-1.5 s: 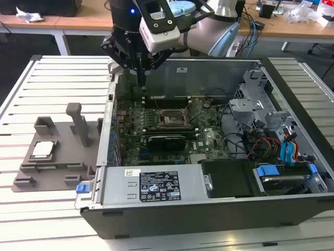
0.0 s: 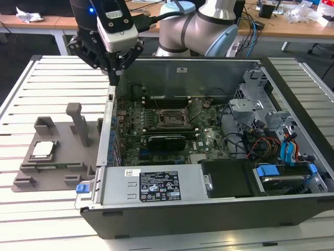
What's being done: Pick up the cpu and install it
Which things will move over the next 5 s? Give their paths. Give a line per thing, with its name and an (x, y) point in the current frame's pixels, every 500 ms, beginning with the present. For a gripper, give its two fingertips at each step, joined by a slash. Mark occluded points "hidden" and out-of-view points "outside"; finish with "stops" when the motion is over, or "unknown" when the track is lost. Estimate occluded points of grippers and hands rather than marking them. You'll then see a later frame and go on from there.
gripper: (116, 87)/(116, 87) (106, 88)/(106, 88) (98, 88)/(97, 88) (92, 88)/(91, 88) (84, 88)/(83, 88) (77, 89)/(77, 89) (69, 89)/(69, 89) (61, 89)/(61, 89) (55, 89)/(55, 89) (50, 90)/(50, 90) (46, 90)/(46, 90)

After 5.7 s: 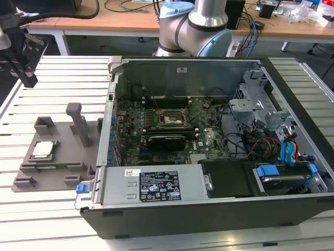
gripper: (36, 90)/(36, 90) (28, 90)/(28, 90) (23, 91)/(23, 91) (17, 91)/(16, 91) (10, 91)/(10, 91) (4, 92)/(4, 92) (1, 92)/(1, 92) (1, 92)/(1, 92) (1, 92)/(1, 92) (5, 92)/outside (13, 91)/outside

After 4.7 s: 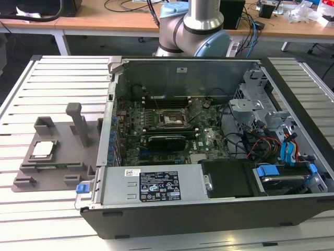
gripper: (7, 92)/outside (12, 94)/outside (14, 94)/outside (18, 96)/outside (20, 98)/outside (21, 101)/outside (23, 103)/outside (24, 104)/outside (25, 106)/outside (26, 107)/(1, 107) (27, 109)/(2, 109)

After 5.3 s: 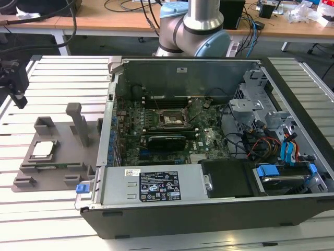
gripper: (28, 111)/(4, 111) (29, 113)/(5, 113) (30, 114)/(6, 114) (31, 116)/(8, 116) (33, 119)/(10, 119) (34, 120)/(11, 121) (35, 122)/(13, 122) (36, 123)/(14, 123) (37, 125)/(15, 125) (38, 126)/(16, 126) (39, 127)/(17, 127)

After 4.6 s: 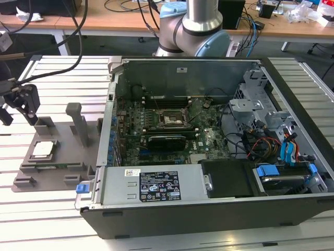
gripper: (38, 126)/(16, 127) (39, 127)/(17, 128) (39, 128)/(18, 129) (41, 130)/(19, 130) (41, 131)/(20, 132) (42, 133)/(21, 133) (43, 134)/(22, 134) (44, 135)/(23, 136) (45, 137)/(24, 137) (46, 138)/(25, 138) (47, 139)/(26, 140)

